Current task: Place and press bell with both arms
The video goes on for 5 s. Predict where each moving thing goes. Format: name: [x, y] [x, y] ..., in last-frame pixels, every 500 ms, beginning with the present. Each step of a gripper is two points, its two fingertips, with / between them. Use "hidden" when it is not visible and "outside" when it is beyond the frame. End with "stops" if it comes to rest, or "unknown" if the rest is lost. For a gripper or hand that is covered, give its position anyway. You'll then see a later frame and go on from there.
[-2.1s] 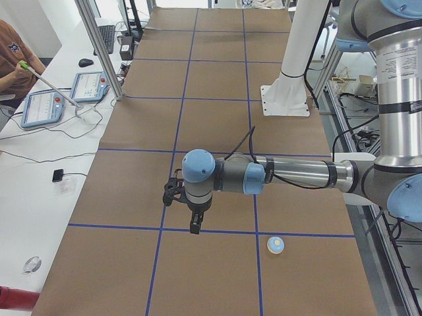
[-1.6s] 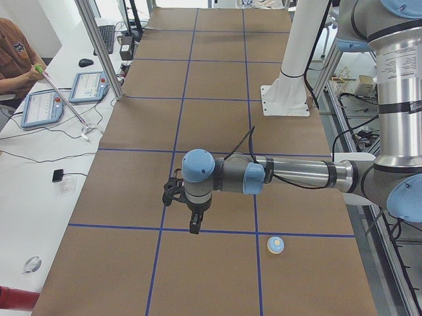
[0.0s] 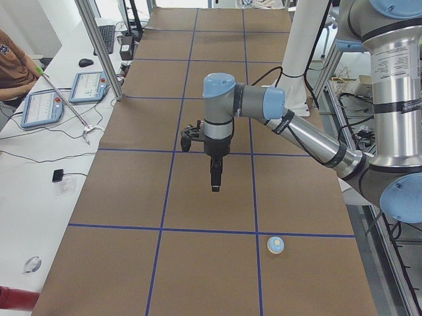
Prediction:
robot's left gripper: [225, 181]/[222, 165] [242, 173]/[230, 162] [256, 172]/[239, 167] [275, 185]/[254, 186] [281, 206]/[259, 209] [285, 227]/[263, 229] [287, 236]/[266, 238] [287, 243]/[266, 245] [287, 245]/[266, 247] [286, 248]/[271, 250] [295, 251]/[278, 253]

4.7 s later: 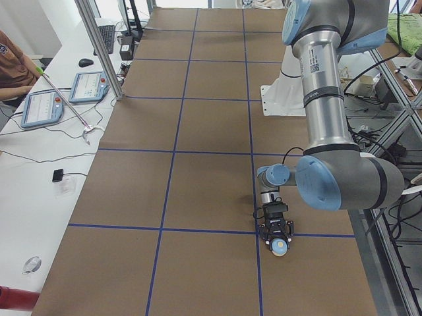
small blue bell: [280, 247] [271, 236] [262, 225] [206, 189] [182, 156] [177, 128] [177, 103] [181, 97] [185, 92] [185, 93] [186, 95]
robot's left gripper: [288, 250]/[272, 251] [297, 247]/[279, 249] [274, 228]/[258, 228] [210, 193]/[198, 190] [177, 140]/[171, 134] [174, 117]/[172, 109] [180, 102]/[182, 94] [185, 98]/[187, 90] [183, 96]/[185, 88] [183, 98]/[185, 91] [183, 99]/[185, 92]

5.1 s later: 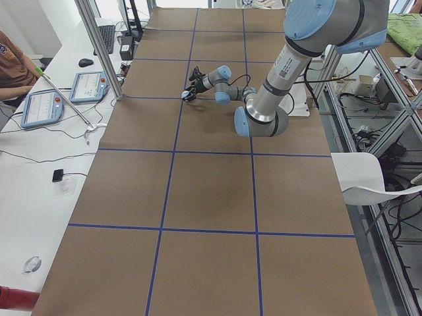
robot's left gripper: [183, 99]/[185, 92] [183, 96]/[187, 86] [170, 88]/[175, 78] [152, 107]/[158, 96] [149, 143]/[157, 130] [154, 169]/[164, 154] [163, 190]/[173, 174] [172, 207]/[182, 189] [175, 210]/[184, 192] stops
robot's right gripper: [215, 5]/[214, 1] [215, 5]/[214, 0] [213, 4]/outside [205, 10]/[204, 7] [193, 32]/[193, 27] [187, 57]/[188, 50] [182, 76]/[184, 70] [181, 84]/[182, 80] [183, 87]/[183, 87] [184, 90]/[184, 90] [185, 91]/[185, 91]

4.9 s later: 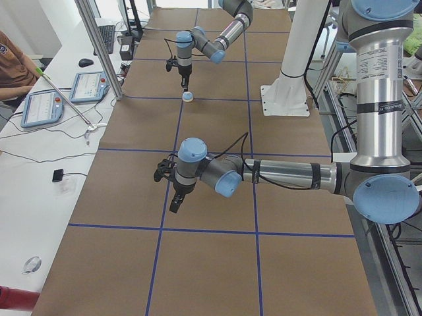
robot's left gripper: [175, 210]/[184, 192] [175, 211]/[184, 193] [175, 211]/[184, 193] [175, 211]/[184, 193] [175, 212]/[184, 194] [177, 216]/[186, 197] [181, 235]/[192, 213] [189, 234]/[198, 210] [191, 234]/[200, 210] [193, 236]/[201, 212] [195, 239]/[202, 214]
robot's right gripper: [185, 91]/[185, 91] [186, 93]/[186, 93] [186, 93]/[186, 93] [185, 92]/[185, 92] [183, 81]/[183, 81] [189, 58]/[190, 54] [197, 34]/[196, 28] [205, 16]/[202, 10] [209, 10]/[207, 4] [212, 8]/[211, 3] [213, 9]/[213, 4]

